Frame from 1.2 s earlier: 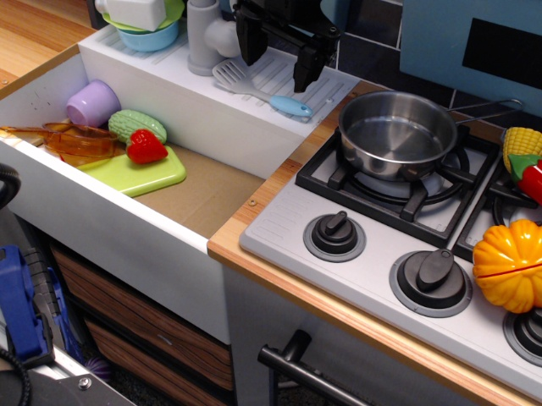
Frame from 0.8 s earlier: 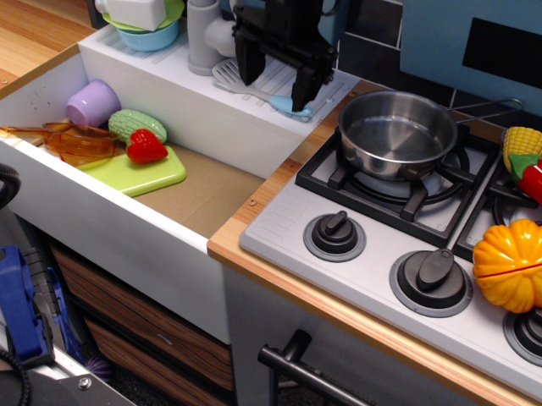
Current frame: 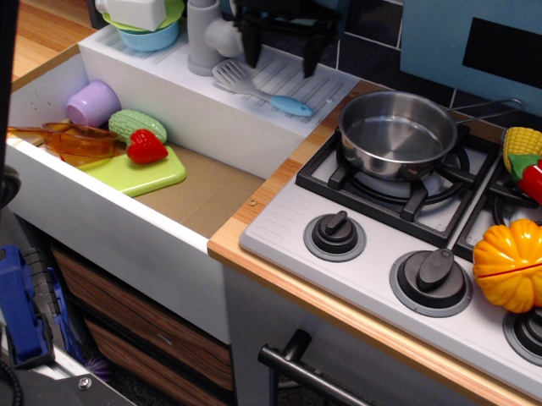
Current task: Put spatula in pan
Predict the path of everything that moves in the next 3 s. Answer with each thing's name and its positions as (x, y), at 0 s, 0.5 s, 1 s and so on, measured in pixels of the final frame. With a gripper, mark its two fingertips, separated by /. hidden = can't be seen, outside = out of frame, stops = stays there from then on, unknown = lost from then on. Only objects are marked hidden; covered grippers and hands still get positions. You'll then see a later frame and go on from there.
grey spatula with blue handle: (258, 90) (259, 89) (260, 89) (258, 88) (257, 76) (281, 55) (347, 63)
black robot gripper: (252, 67)/(308, 77) (259, 101)/(315, 108) (262, 112)/(317, 118) (256, 122)/(297, 125) (252, 114)/(281, 116) (279, 87)/(310, 90) (342, 94)/(375, 100)

